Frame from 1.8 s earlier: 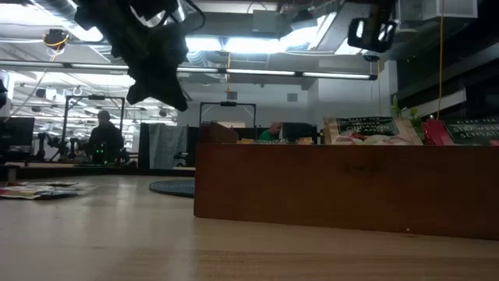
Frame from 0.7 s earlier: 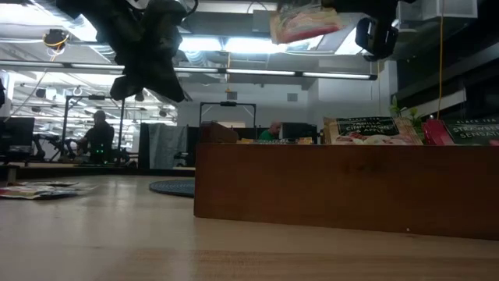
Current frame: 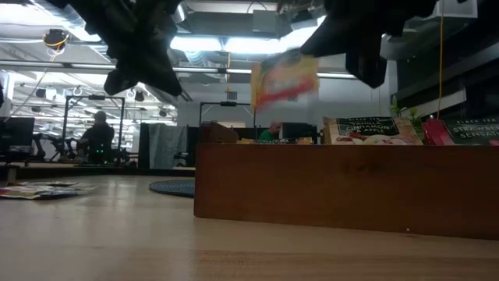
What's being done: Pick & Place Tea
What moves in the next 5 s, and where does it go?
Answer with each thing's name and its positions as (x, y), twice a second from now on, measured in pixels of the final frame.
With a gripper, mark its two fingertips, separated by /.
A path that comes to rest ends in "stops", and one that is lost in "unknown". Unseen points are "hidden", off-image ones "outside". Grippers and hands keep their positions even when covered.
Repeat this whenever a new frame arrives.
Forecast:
yellow mango tea packet: (285, 78) (281, 106) (277, 134) (273, 162) stops
yellow mango tea packet: (41, 192) (41, 192) (41, 192) (41, 192) (41, 192) (41, 192) (41, 193) (59, 193) (91, 193) (122, 192) (138, 192)
robot's left gripper: (180, 94)/(180, 94) (182, 92)/(182, 91) (182, 92)/(182, 91) (182, 92)/(182, 92) (123, 107)/(123, 107) (21, 118)/(21, 118) (23, 176)/(23, 176) (30, 204)/(29, 204) (79, 203)/(79, 203) (104, 196)/(104, 196) (130, 201)/(130, 201)
robot's right gripper: (305, 52)/(305, 52) (294, 79)/(294, 79) (299, 88)/(299, 88) (297, 82)/(300, 92) (277, 36)/(280, 51) outside/(237, 9) (181, 14)/(187, 29) (175, 89)/(181, 101) (181, 140)/(188, 150) (170, 165)/(185, 186) (157, 172)/(176, 195)

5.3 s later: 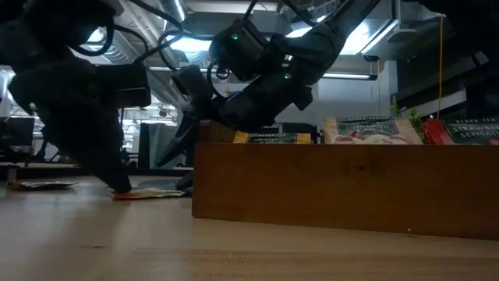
yellow mango tea packet: (147, 193) (146, 193) (156, 190) (155, 180) (149, 140) (156, 3) hidden (271, 90) (270, 98) (275, 101) (275, 113)
robot's left gripper: (112, 209)/(112, 209) (112, 207)/(112, 207) (129, 203)/(130, 203) (119, 195)/(119, 195) (59, 170)/(58, 170) (48, 147)/(48, 147) (53, 145)/(52, 145) (60, 144)/(59, 144) stops
robot's right gripper: (163, 175)/(181, 196) (165, 175)/(184, 192) (167, 180)/(180, 193) (179, 189)/(179, 189) (168, 143)/(169, 143) (177, 3)/(177, 3) outside (270, 36)/(270, 36) (281, 86)/(281, 86) (287, 88)/(287, 88) (286, 84)/(286, 91)

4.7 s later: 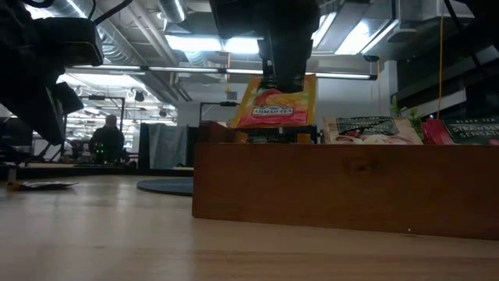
yellow mango tea packet: (275, 101) (276, 121) (276, 140) (276, 151) stops
yellow mango tea packet: (44, 186) (44, 186) (44, 186) (52, 185) (73, 184) (87, 186) (96, 187) (108, 186) (121, 186) (119, 183) (118, 180)
robot's left gripper: (60, 144)/(60, 144) (60, 144)/(59, 144) (25, 142)/(25, 142) (27, 192)/(27, 192) (48, 189)/(48, 189) (82, 180)/(82, 180) (89, 195)/(89, 194) (111, 192)/(111, 192) (121, 192)/(121, 192) (122, 190)/(122, 190) (126, 175)/(126, 175)
robot's right gripper: (287, 87)/(287, 89) (286, 84)/(286, 91) (240, 73)/(242, 81) (187, 76)/(192, 84) (147, 124)/(153, 132) (148, 144)/(159, 158) (145, 146)/(161, 165) (157, 163)/(174, 181) (145, 167)/(160, 185) (150, 174)/(156, 180) (155, 180)/(156, 180)

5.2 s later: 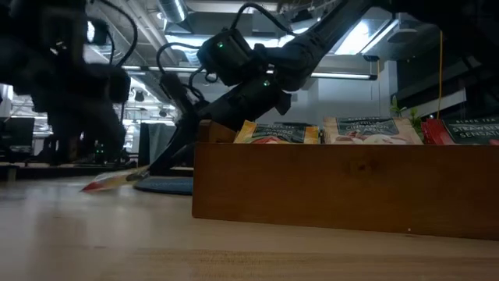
yellow mango tea packet: (117, 180) hidden hidden hidden (284, 109) (281, 115) (276, 137) (275, 142) stops
robot's left gripper: (124, 140)/(124, 140) (46, 11)/(45, 10) (36, 44)/(35, 44) (30, 44)/(30, 44) (37, 46)/(37, 46) (44, 49)/(44, 48) (45, 49)/(44, 48) (44, 48)/(44, 48) (60, 53)/(60, 53) (76, 46)/(76, 45) (131, 53)/(131, 52)
robot's right gripper: (152, 176)/(152, 177) (148, 115)/(148, 116) outside (279, 22)/(279, 23) (290, 81)/(290, 81) (286, 91)/(286, 92) (277, 85)/(279, 94) (256, 78)/(262, 94) outside/(177, 13) outside outside

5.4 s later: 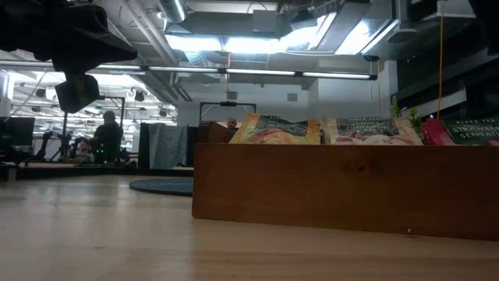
robot's left gripper: (137, 56)/(137, 56) (134, 55)/(134, 54) (135, 55)/(135, 55) (144, 36)/(144, 35) outside outside outside (125, 12)/(125, 12) (129, 50)/(129, 50) (120, 59)/(120, 59) (120, 59)/(120, 59)
robot's right gripper: outside outside (417, 27)/(406, 38) (406, 74)/(399, 82) stops

